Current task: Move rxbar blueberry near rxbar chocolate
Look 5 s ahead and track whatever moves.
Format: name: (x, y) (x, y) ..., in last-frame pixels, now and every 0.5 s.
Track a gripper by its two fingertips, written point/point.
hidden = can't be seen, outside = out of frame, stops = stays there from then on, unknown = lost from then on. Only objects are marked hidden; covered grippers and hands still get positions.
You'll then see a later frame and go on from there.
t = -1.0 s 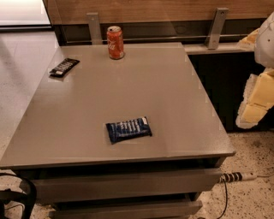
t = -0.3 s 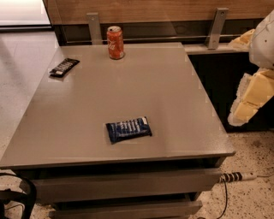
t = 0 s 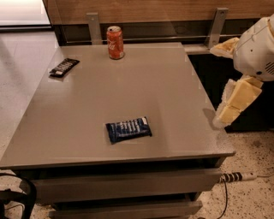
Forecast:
robot gripper: (217, 124)/(212, 51) (196, 132)/(187, 65) (184, 137)/(172, 74) (180, 138)/(168, 75) (170, 139)/(159, 80) (158, 143)/(151, 86) (151, 149)/(146, 93) (144, 151)/(141, 101) (139, 144)/(136, 112) (135, 137)/(134, 116) (134, 135)/(133, 117)

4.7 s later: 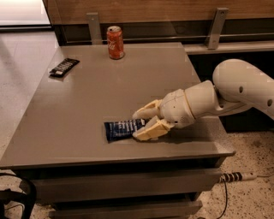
blue rxbar blueberry bar: (127, 130) (127, 130) (127, 123) (128, 98) (123, 78) (113, 72) (103, 68) (93, 66) (82, 65) (78, 71) (76, 72)
robot gripper: (134, 135)/(133, 117) (134, 135)/(132, 117) (134, 127)/(133, 111) (135, 101)/(136, 87) (129, 80)/(132, 68) (118, 74)/(123, 63) (108, 70)/(113, 60) (97, 69)/(103, 58) (85, 68)/(90, 56) (83, 73)/(87, 62) (82, 74)/(86, 63)

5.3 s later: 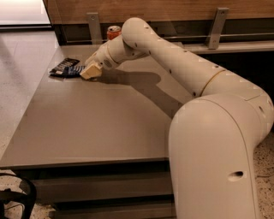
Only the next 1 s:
robot gripper: (81, 74)/(86, 63) (79, 80)/(89, 57) (77, 86)/(92, 51)

